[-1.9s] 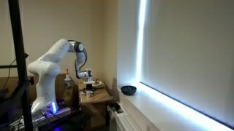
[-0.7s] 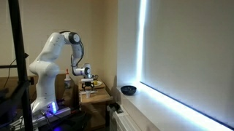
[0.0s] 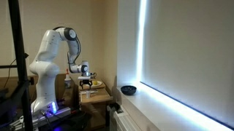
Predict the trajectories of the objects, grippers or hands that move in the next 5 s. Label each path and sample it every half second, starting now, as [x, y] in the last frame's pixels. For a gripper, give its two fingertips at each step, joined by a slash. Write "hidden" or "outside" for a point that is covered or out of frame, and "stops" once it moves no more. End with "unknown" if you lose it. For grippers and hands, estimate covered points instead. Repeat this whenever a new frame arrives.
small clear plastic cup: [88, 94] [88, 94] [88, 94] [88, 94] [88, 94] [88, 94] [86, 89] [83, 84] [84, 81] [84, 79] [83, 80]
gripper: [90, 88]/[83, 89] [91, 89]/[85, 89] [91, 92]/[84, 92] [91, 93]/[85, 93] [91, 93]/[85, 93] [90, 94]/[86, 94] [88, 89]/[85, 89] [85, 82]/[81, 82] [86, 82]/[82, 82] [85, 78]/[82, 79] [85, 79]/[81, 80]

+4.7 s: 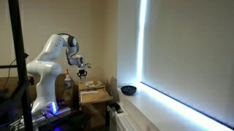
small clear plastic cup: [83, 79] [82, 80] [82, 81] [82, 82] stops
gripper: [85, 78]/[81, 79] [84, 80]/[81, 81] [84, 82]/[80, 82] [84, 82]/[80, 83] [84, 82]/[81, 83] [84, 82]/[81, 83] [85, 83]/[81, 83] [85, 83]/[81, 84] [86, 83]/[81, 84] [87, 81]/[81, 82] [87, 79]/[81, 80]

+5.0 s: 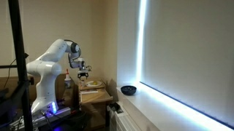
wooden pull-out shelf: [95, 96] [95, 96] [95, 96] [95, 96] [95, 96] [95, 96] [95, 96] [95, 96] [95, 95] [94, 93] [93, 91]
gripper: [87, 79]/[81, 80] [89, 76]/[83, 77] [90, 74]/[84, 75] [92, 76]/[86, 76] [95, 85]/[89, 85] [92, 96]/[87, 94] [92, 98]/[88, 96] [96, 105]/[93, 102] [96, 106]/[94, 103] [95, 102]/[92, 99] [93, 92]/[89, 89]

